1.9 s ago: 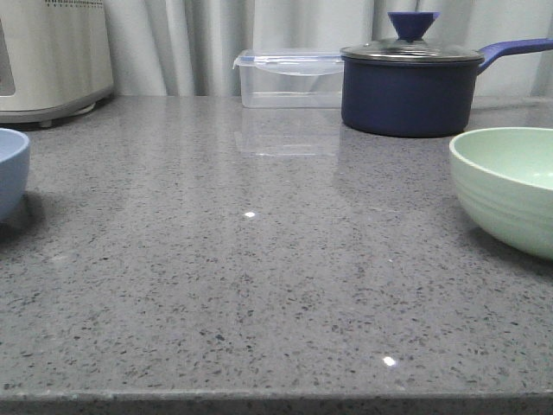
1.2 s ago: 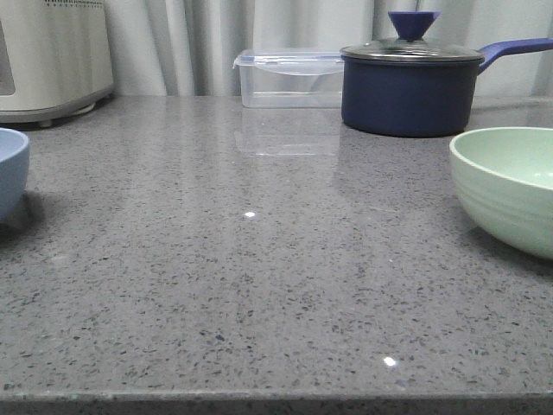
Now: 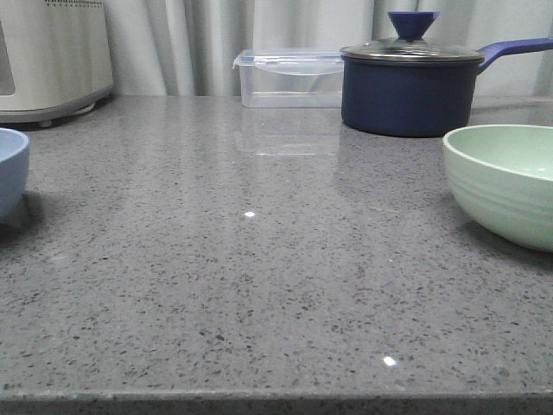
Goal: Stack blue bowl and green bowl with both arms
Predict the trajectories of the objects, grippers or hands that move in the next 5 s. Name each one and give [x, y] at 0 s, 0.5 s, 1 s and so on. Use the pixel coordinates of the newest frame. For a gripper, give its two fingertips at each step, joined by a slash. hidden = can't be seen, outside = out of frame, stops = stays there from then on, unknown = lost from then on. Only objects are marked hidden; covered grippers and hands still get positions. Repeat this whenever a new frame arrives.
green bowl: [507, 183] [486, 138] [323, 145] [264, 170] [229, 185] stops
robot's right gripper: outside outside [388, 122]/[391, 122] [312, 138]/[317, 139] [302, 122]/[327, 125] [355, 40]/[357, 40] [395, 180]/[395, 180] [364, 186]/[364, 186] [351, 179]/[351, 179] [347, 175]/[347, 175] [347, 175]/[347, 175]

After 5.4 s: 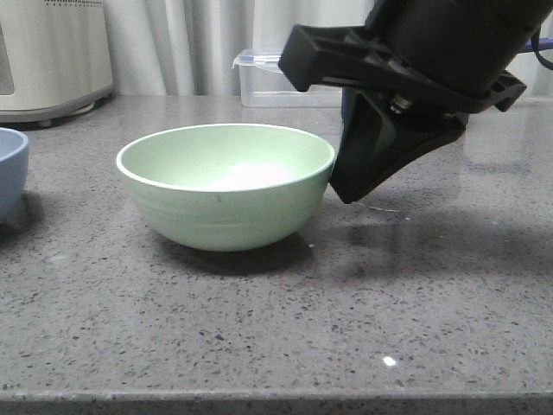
blue bowl: [11, 171] [10, 171] [18, 136] [58, 83] [124, 68] [168, 105] [212, 141] [221, 149] stops
robot's left gripper: outside outside outside outside [109, 16]/[112, 16] [170, 48]/[173, 47] [166, 48]/[193, 40] [160, 28]/[190, 18] outside outside outside
robot's right gripper: [347, 175]/[347, 175] [347, 175]/[347, 175] [347, 175]/[347, 175] [347, 175]/[347, 175] [347, 175]/[347, 175] [347, 175]/[347, 175] [347, 175]/[347, 175] [347, 175]/[347, 175] [457, 112]/[457, 112] outside outside

